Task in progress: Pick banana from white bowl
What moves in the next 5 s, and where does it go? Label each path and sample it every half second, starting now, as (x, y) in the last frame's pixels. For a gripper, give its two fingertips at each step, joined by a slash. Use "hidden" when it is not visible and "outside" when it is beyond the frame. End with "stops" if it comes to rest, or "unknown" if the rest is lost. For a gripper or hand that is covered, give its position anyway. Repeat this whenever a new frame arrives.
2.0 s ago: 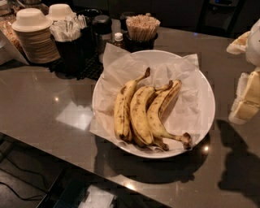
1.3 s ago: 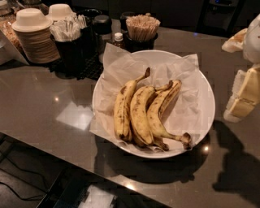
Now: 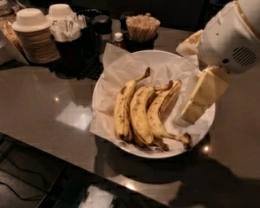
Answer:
robot gripper: (180, 123)/(178, 50) (173, 121)/(179, 51) (151, 110)/(177, 50) (128, 100)/(171, 48) (125, 103)/(173, 57) (126, 121)/(171, 77) (127, 133)/(171, 92) (131, 141)/(172, 104) (135, 144)/(173, 113) (140, 143)/(172, 118) (149, 141)/(169, 124)

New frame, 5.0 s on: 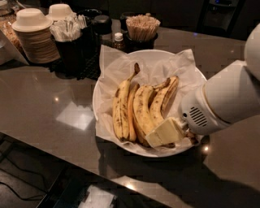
curved spotted banana: (145, 110) (145, 111) (144, 111) (144, 111) (144, 111) (144, 111) (144, 111) (144, 111) (142, 110) (139, 109) (139, 110)
robot gripper: (149, 141)/(169, 124) (158, 144)/(171, 130) (156, 141)/(171, 119) (156, 136)/(172, 106) (162, 137)/(177, 104) (169, 140)/(183, 108) (169, 143)/(183, 112) (167, 144)/(180, 119) (167, 141)/(177, 122) (167, 137)/(174, 122) (163, 129)/(172, 114)

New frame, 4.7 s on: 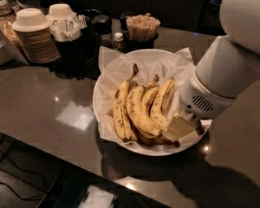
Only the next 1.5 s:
spotted banana with long stem: (167, 110) (166, 105) (169, 97) (175, 87)
robot gripper: (166, 136)/(174, 121) (162, 125)/(171, 111) (161, 113)/(171, 99) (168, 106)/(179, 90)

